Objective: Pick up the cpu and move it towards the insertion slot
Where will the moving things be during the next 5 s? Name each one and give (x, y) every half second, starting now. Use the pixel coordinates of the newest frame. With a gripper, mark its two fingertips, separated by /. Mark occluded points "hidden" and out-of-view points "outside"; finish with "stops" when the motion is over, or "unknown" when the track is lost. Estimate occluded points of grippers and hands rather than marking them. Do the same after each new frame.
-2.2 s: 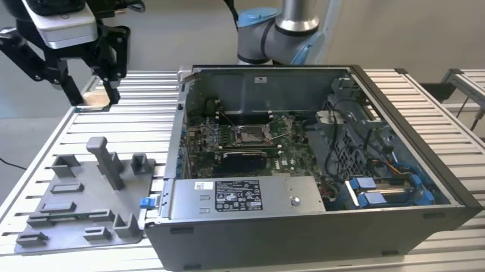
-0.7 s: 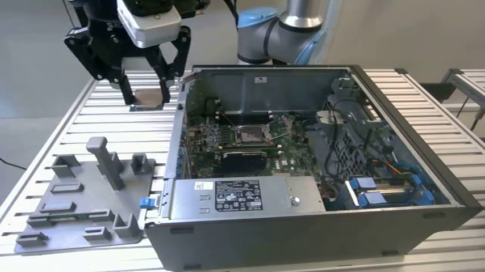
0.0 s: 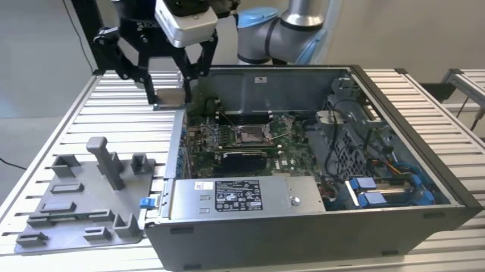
square cpu chip: (170, 98) (184, 98) (202, 97) (218, 97) (233, 97) (249, 97) (264, 96) (277, 95) (279, 94) (279, 93) (277, 90)
robot gripper: (153, 103)/(188, 101) (167, 103)/(202, 101) (185, 103)/(220, 101) (201, 102)/(236, 101) (217, 102)/(251, 100) (233, 101)/(266, 100) (248, 101)/(281, 100) (260, 101)/(293, 99) (263, 100)/(295, 98) (262, 98)/(294, 97) (261, 95)/(292, 93)

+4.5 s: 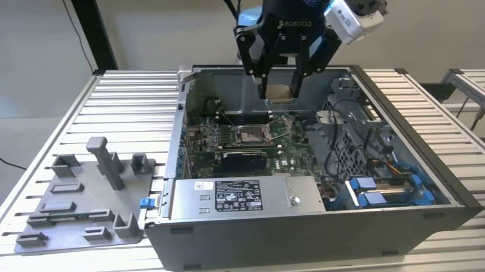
square cpu chip: (279, 93) (277, 90) (275, 87) (274, 83) (270, 80) (267, 78) (263, 75) (260, 72) (257, 69) (254, 67) (251, 64)
robot gripper: (262, 98)/(294, 97) (261, 95)/(292, 93) (260, 91)/(290, 90) (258, 88)/(288, 86) (255, 84)/(285, 83) (252, 81)/(281, 80) (249, 78)/(278, 77) (246, 75)/(275, 74) (243, 72)/(271, 72) (241, 70)/(268, 69) (238, 67)/(265, 66)

